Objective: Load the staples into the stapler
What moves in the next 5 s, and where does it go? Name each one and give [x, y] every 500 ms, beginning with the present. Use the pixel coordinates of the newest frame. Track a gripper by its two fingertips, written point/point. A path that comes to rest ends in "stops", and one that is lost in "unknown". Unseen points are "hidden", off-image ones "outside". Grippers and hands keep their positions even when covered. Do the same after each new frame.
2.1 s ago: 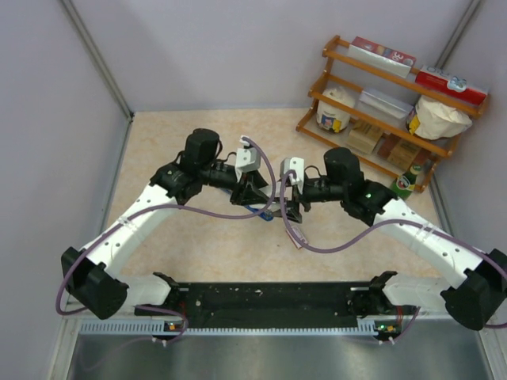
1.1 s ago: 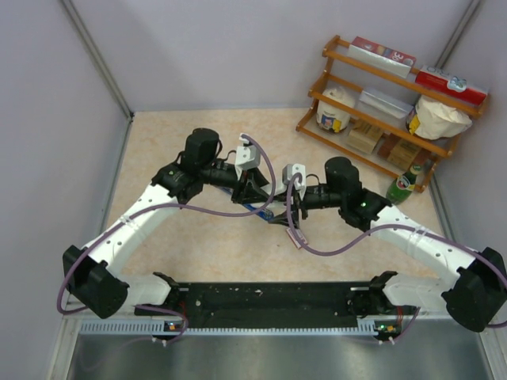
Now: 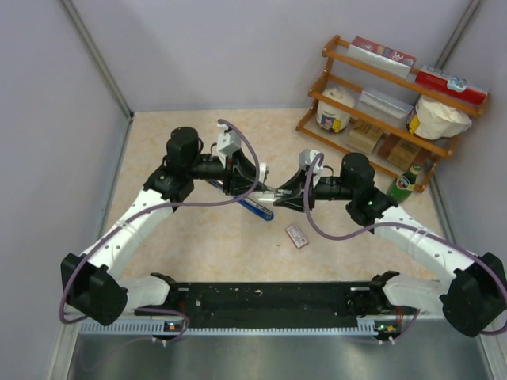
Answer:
white stapler: [267, 191] [265, 186] [265, 182] [266, 184] [267, 187] [268, 183] [271, 176] [276, 175] [281, 171] stops
robot's left gripper: [266, 178]/[266, 186] [254, 171]/[255, 178] [253, 171]/[254, 177] [248, 163]/[250, 171] [245, 153]/[250, 170] [224, 141]/[236, 161] [174, 157]/[198, 172] [166, 188]/[192, 199] stops
robot's right gripper: [274, 200]/[274, 192] [276, 193]/[277, 185] [276, 192]/[277, 184] [277, 197]/[278, 189] [278, 201]/[279, 193] [279, 195]/[282, 188] [281, 186]/[285, 180] [284, 184]/[289, 179] [288, 181]/[293, 176] [290, 182]/[295, 178] [288, 186]/[294, 181]

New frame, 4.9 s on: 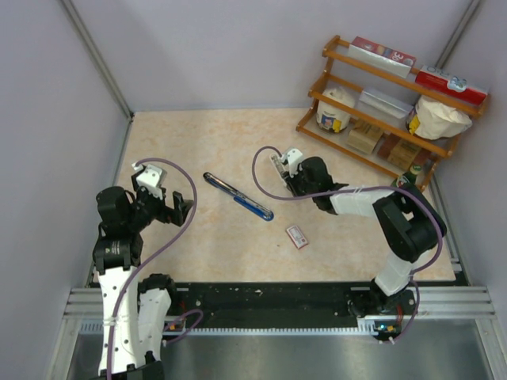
white stapler: [282, 173] [283, 173] [283, 174] [285, 177] [289, 184] stops
robot's left gripper: [166, 189]/[192, 201] [166, 189]/[192, 201] [166, 189]/[192, 201] [166, 189]/[192, 201] [166, 189]/[192, 201] [166, 189]/[192, 201] [167, 190]/[193, 202] [177, 189]/[199, 207] [261, 195]/[258, 225] [299, 224]/[283, 245] [300, 223]/[284, 242]
robot's right gripper: [288, 186]/[294, 181] [288, 186]/[294, 182] [288, 186]/[293, 182] [288, 192]/[294, 186] [289, 194]/[294, 190] [287, 195]/[297, 187] [291, 196]/[301, 183] [298, 236]/[304, 223] [330, 205]/[346, 190] [364, 193]/[388, 186] [363, 194]/[386, 186]

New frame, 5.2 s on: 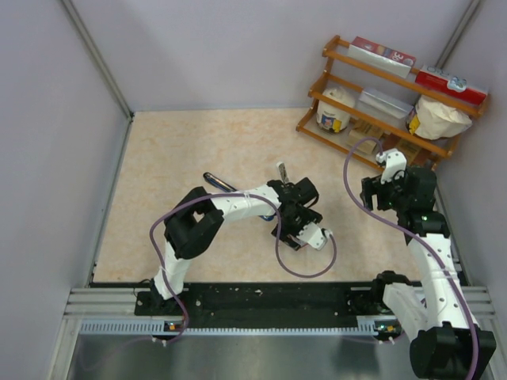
small red and white staple box: [297, 236] [297, 236] [297, 236] [299, 231] [300, 227] [299, 228] [300, 228] [301, 226] [303, 221] [305, 216] [308, 211]
robot's left gripper: [301, 223]/[287, 241] [300, 227]/[291, 240] [300, 233]/[293, 243] [300, 231]/[296, 242] [300, 209]/[301, 223] [298, 210]/[298, 232] [298, 215]/[296, 235] [297, 219]/[297, 232] [296, 219]/[296, 229] [300, 212]/[301, 222] [303, 208]/[305, 218]
robot's right gripper: [362, 194]/[385, 187] [361, 195]/[384, 187] [360, 195]/[382, 188] [356, 197]/[376, 189] [340, 191]/[356, 185] [337, 190]/[351, 186] [338, 190]/[352, 185] [336, 192]/[350, 188] [332, 199]/[344, 197] [324, 205]/[333, 203] [317, 208]/[322, 207]

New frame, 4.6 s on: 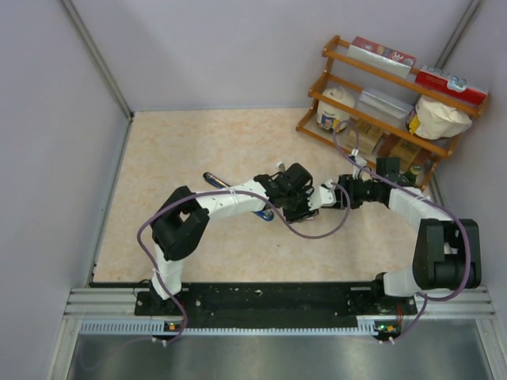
robot's right gripper: [322, 205]/[330, 204] [317, 208]/[321, 207] [315, 208]/[319, 208] [318, 207]/[321, 207] [320, 206]/[322, 206] [319, 206]/[321, 207] [320, 206]/[320, 207] [321, 206]/[321, 206] [320, 206]/[321, 207] stops

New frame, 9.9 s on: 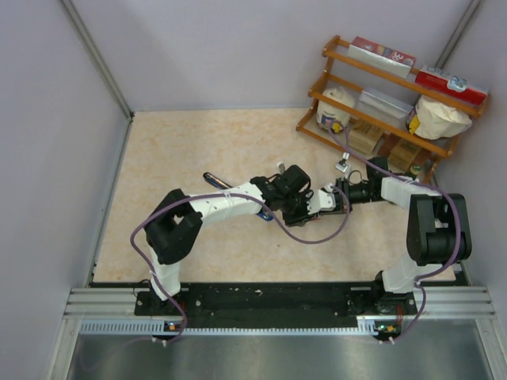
robot's left gripper: [302, 216]/[303, 225] [303, 215]/[304, 224] [302, 216]/[303, 225] [295, 223]/[296, 231] [295, 223]/[296, 231] [295, 223]/[296, 231] [294, 223]/[295, 231] [296, 221]/[297, 229] [292, 224]/[294, 233] stops
robot's right gripper: [317, 212]/[317, 212] [318, 211]/[319, 211] [319, 211]/[319, 211] [321, 208]/[321, 208] [315, 215]/[316, 215] [313, 218]/[314, 219] [313, 220]/[313, 220] [315, 216]/[315, 216] [319, 213]/[319, 213] [312, 220]/[314, 220] [310, 222]/[311, 223]

